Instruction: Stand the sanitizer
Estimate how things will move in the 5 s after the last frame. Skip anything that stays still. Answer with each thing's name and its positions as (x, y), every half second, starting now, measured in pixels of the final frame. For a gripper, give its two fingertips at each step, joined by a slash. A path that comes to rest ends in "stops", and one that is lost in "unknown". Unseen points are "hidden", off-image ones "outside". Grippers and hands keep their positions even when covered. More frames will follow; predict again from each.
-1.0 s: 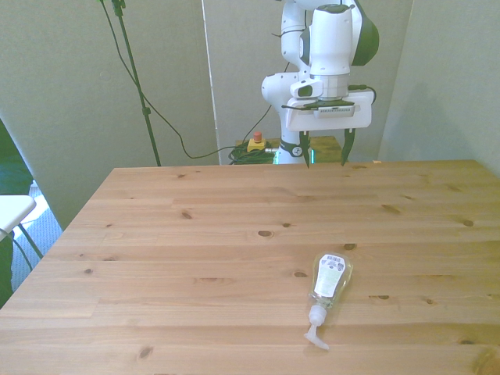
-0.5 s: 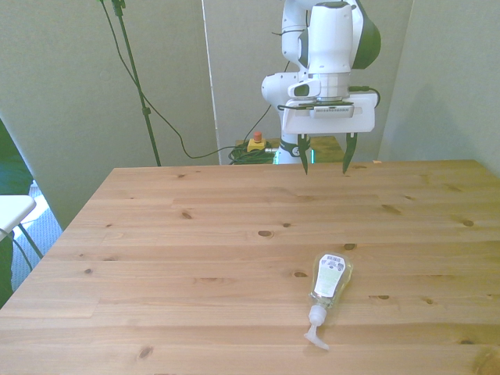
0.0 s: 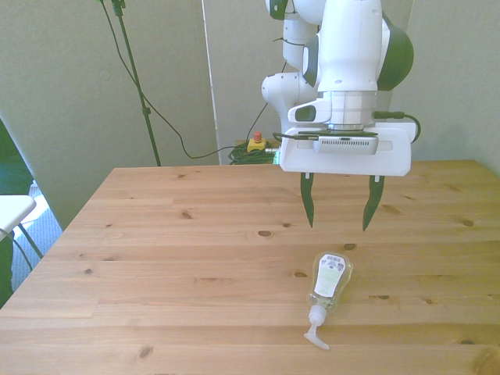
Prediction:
clear sanitizer pump bottle: (327, 293) (327, 293) (327, 293) (327, 293) (327, 293) (324, 293) (322, 297) (333, 308) (347, 302) (350, 300) (347, 304)
robot gripper: (312, 228)/(364, 231) (293, 280)/(348, 289) (290, 306)/(344, 318) (285, 322)/(338, 336) (287, 328)/(329, 339) (294, 330)/(316, 337) (301, 335)/(312, 339) (312, 331)/(323, 334) (330, 307)/(343, 310) (339, 287)/(351, 290) (340, 275)/(357, 281)

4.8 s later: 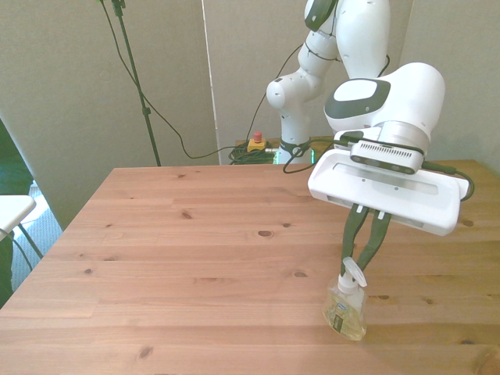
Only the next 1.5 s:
robot gripper: (342, 277)/(354, 280) (337, 273)/(362, 282) (333, 270)/(371, 284) (328, 266)/(380, 286)

